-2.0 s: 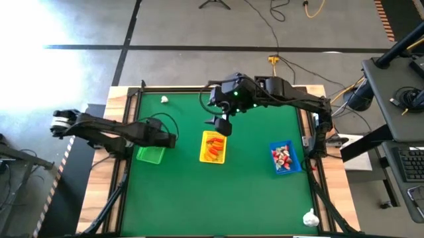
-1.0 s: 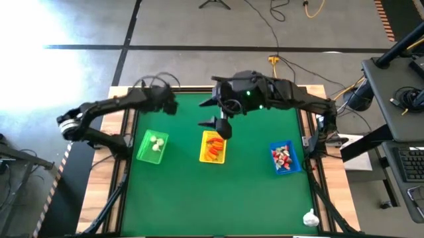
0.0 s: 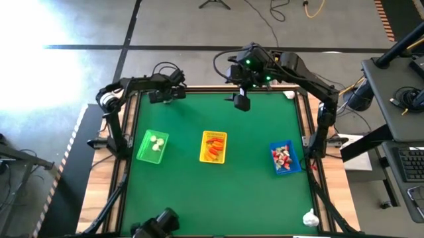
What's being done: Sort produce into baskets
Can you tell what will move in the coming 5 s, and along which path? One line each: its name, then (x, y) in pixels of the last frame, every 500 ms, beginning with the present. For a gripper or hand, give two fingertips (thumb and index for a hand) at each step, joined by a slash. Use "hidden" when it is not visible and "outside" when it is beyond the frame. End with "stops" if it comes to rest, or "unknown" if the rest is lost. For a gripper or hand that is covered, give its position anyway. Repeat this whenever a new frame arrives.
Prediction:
small white garlic: (166, 100) hidden hidden hidden hidden (147, 148) (147, 148) (147, 148) (147, 148) (147, 148) hidden
large white garlic bulb: (311, 219) (311, 219) (311, 219) (311, 219) (311, 219) (311, 219) (311, 219) (312, 219) (299, 217) (278, 214) hidden
robot's left gripper: (165, 100)/(172, 99) (169, 102)/(172, 102) (159, 137)/(162, 139) (147, 141)/(151, 144) (157, 138)/(164, 143) (195, 155)/(197, 164) (198, 171)/(199, 178) (198, 171)/(199, 176) (199, 164)/(201, 169) (193, 154)/(195, 159) (176, 171)/(177, 176)
robot's right gripper: (225, 100)/(226, 85) (224, 101)/(227, 87) (204, 125)/(208, 112) (200, 156)/(203, 141) (231, 166)/(239, 152) (280, 219)/(288, 204) (309, 229)/(311, 210) (314, 230)/(316, 213) (311, 231)/(313, 220) (252, 208)/(252, 197) (223, 202)/(218, 193)

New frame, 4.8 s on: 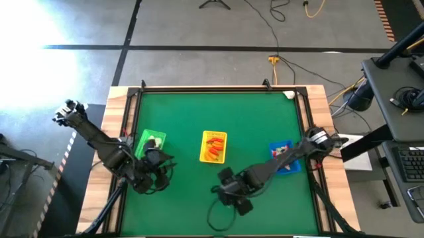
robot's left gripper: (175, 157)/(177, 163) (183, 176)/(184, 182) (201, 184)/(199, 197) (212, 191)/(207, 204) (220, 191)/(214, 206) (222, 198)/(218, 208) (201, 173)/(200, 182) (152, 142)/(156, 149) (149, 144)/(156, 151) (156, 143)/(164, 151) (187, 142)/(192, 153)
robot's right gripper: (232, 201)/(227, 191) (218, 205)/(213, 193) (231, 197)/(231, 180) (229, 201)/(230, 184) (227, 202)/(230, 185) (228, 202)/(230, 185) (227, 200)/(229, 183) (224, 196)/(226, 179) (229, 180)/(234, 164) (232, 130)/(241, 117) (263, 107)/(275, 99)

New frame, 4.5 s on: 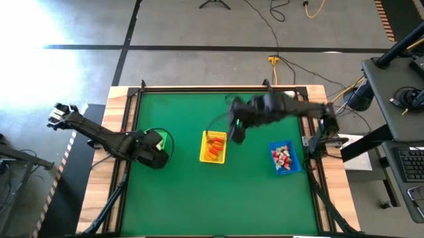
human hand: outside outside outside (286, 219)/(317, 229) (287, 219)/(303, 232) outside outside outside outside outside outside
robot's left gripper: (156, 143)/(164, 151) (187, 142)/(192, 153) (187, 123)/(191, 132) (185, 116)/(191, 124) (182, 119)/(187, 126) (182, 120)/(188, 127) (185, 125)/(191, 132) (170, 124)/(176, 132) (171, 138)/(176, 145) (178, 172)/(180, 180) (189, 184)/(191, 194)
robot's right gripper: (232, 130)/(241, 117) (263, 107)/(275, 99) (277, 102)/(288, 96) (282, 93)/(290, 90) (285, 88)/(291, 92) (281, 95)/(289, 97) (274, 103)/(282, 104) (251, 118)/(256, 117) (244, 177)/(245, 171) (217, 191)/(217, 184) (213, 199)/(214, 185)

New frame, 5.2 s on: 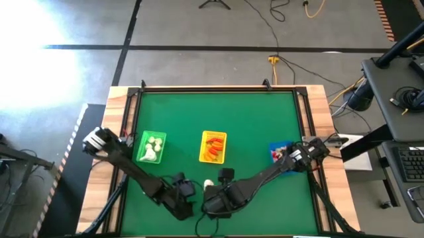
robot's left gripper: (193, 189)/(196, 201) (188, 182)/(196, 196) (197, 179)/(208, 190) (204, 175)/(213, 188) (207, 173)/(215, 184) (205, 177)/(208, 182) (168, 160)/(173, 165) (147, 136)/(152, 140) (152, 138)/(158, 140) (157, 135)/(166, 141) (162, 128)/(170, 135)
robot's right gripper: (219, 199)/(220, 184) (236, 222)/(239, 207) (237, 221)/(242, 208) (233, 209)/(239, 196) (233, 202)/(239, 190) (230, 189)/(235, 178) (217, 178)/(223, 169) (218, 186)/(223, 176) (222, 186)/(229, 177) (232, 170)/(239, 161) (244, 154)/(251, 144)

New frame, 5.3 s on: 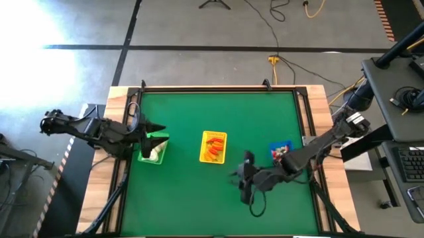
robot's left gripper: (166, 128)/(169, 138) (165, 124)/(167, 136) (164, 124)/(166, 136) (159, 128)/(160, 140) (162, 138)/(160, 151) (163, 143)/(160, 156) (169, 139)/(167, 152) (173, 142)/(172, 154) stops
robot's right gripper: (229, 177)/(230, 171) (222, 163)/(222, 162) (212, 138)/(212, 136) (217, 148)/(217, 147) (243, 140)/(242, 139) (265, 150)/(264, 149) (277, 151)/(276, 149) (270, 147)/(269, 145) (265, 153)/(264, 151) stops

